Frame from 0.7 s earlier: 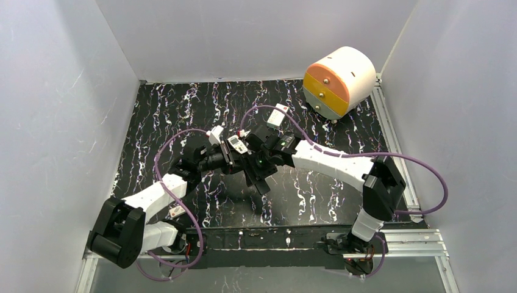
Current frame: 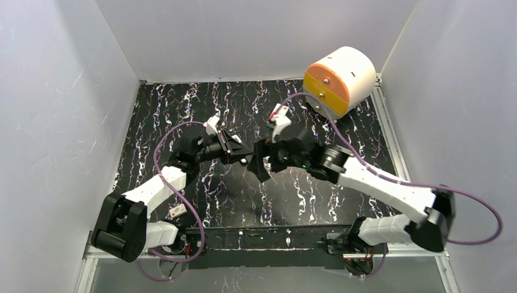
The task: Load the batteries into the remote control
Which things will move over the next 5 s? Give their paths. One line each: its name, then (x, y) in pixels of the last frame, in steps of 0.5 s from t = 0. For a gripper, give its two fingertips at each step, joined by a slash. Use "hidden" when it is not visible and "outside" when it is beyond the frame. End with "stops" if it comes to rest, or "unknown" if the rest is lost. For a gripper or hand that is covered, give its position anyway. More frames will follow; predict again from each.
black remote control: (255, 164) (256, 151) (255, 140) (250, 137) (256, 151) (256, 156) (255, 161) (258, 159) (263, 149) (260, 147) (258, 144)
robot's left gripper: (253, 153)/(253, 152) (252, 137)/(252, 135) (249, 128)/(249, 127) (244, 123)/(244, 122) (255, 137)/(255, 136) (257, 143)/(257, 143) (258, 149)/(258, 149) (258, 150)/(258, 150) (238, 147)/(251, 141) (206, 157)/(226, 149) (201, 161)/(222, 153)
robot's right gripper: (248, 167)/(268, 160) (263, 144)/(272, 151) (261, 145)/(262, 147) (255, 141)/(255, 143) (255, 146)/(259, 148) (249, 168)/(253, 165) (251, 172)/(253, 168) (254, 169)/(254, 169) (262, 155)/(265, 154) (266, 146)/(269, 145) (261, 141)/(264, 139)

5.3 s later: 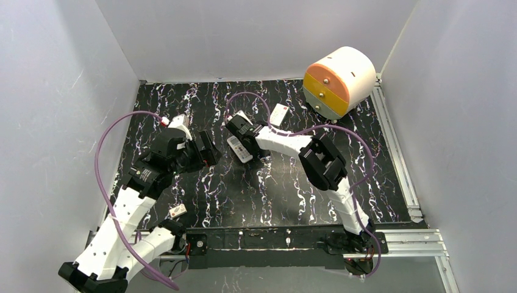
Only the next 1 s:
robot's left gripper: (200, 161)/(221, 154) (188, 158)/(210, 152) (159, 152)/(184, 147)
robot's right gripper: (256, 147)/(264, 141) (280, 138)/(297, 133) (336, 118)/(368, 118)

